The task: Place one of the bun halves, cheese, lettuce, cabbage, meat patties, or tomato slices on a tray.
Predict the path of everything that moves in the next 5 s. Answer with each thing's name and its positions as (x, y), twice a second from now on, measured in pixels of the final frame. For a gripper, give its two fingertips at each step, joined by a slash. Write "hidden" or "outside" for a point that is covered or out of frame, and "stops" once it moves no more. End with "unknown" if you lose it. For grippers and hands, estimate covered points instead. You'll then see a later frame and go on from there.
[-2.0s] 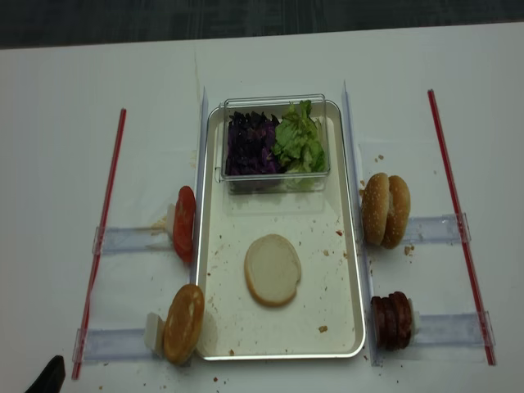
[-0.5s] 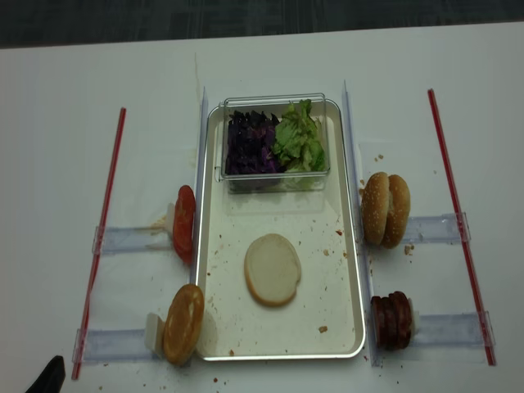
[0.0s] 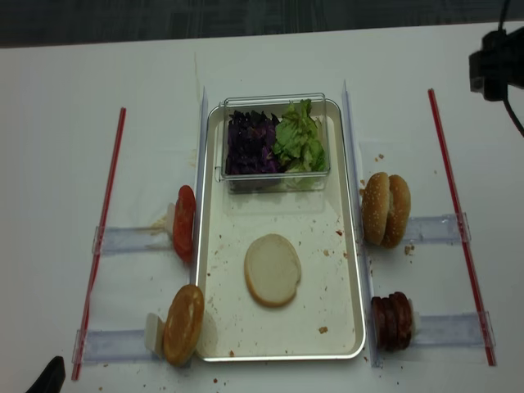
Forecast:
right gripper: (488, 100)/(522, 97) (434, 94)/(488, 89) (423, 111)/(472, 106) (404, 112)/(452, 106) (339, 126)/(382, 109) (296, 143)/(336, 118) (281, 154)/(319, 126) (279, 154)/(316, 128) (281, 156)/(316, 130) (286, 155)/(313, 135) (296, 147)/(302, 142)

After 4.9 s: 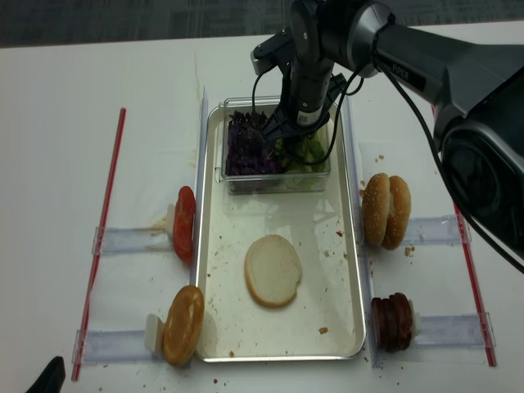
green lettuce leaf: (298, 136) (298, 136) (298, 132) (296, 116) (294, 97) (291, 88) (286, 128) (280, 191) (282, 236) (283, 258) (278, 262)
right gripper: (296, 147)/(302, 142) (296, 147)/(301, 142) (296, 142)/(301, 139) (296, 126)/(301, 123) (294, 107)/(299, 104) (291, 98)/(296, 95) (287, 135)/(292, 132) (277, 197)/(282, 194) (278, 240)/(283, 237) (279, 262)/(285, 259) (274, 268)/(280, 265)

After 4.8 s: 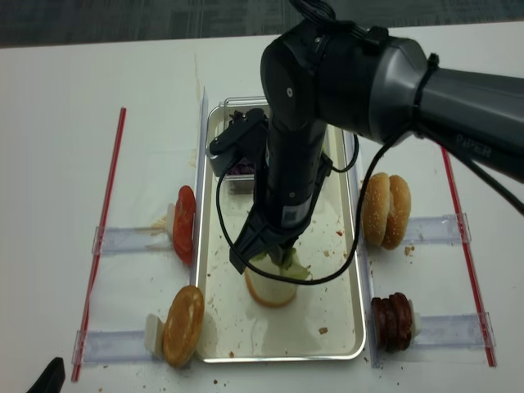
green lettuce leaf: (282, 260) (271, 265) (271, 265) (271, 265) (271, 265) (270, 264) (270, 263) stops
right gripper: (277, 265)/(282, 262) (270, 275)/(275, 271) (271, 276)/(277, 272) (274, 275)/(280, 272) (274, 276)/(281, 271) (271, 282)/(289, 263) (268, 289)/(300, 254) (264, 275)/(305, 230) (247, 237)/(296, 185) (246, 218)/(296, 163) (307, 173)/(358, 132)

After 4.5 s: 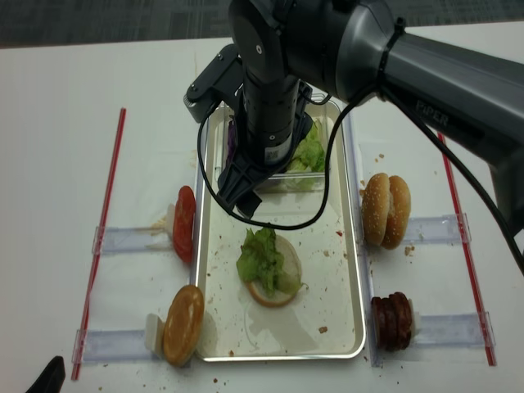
right gripper: (246, 218)/(296, 162) (310, 172)/(361, 131) (373, 125)/(427, 100) (424, 87)/(480, 74) (429, 73)/(489, 62) (443, 59)/(508, 48) (481, 141)/(522, 131) (520, 221)/(522, 213) outside outside outside

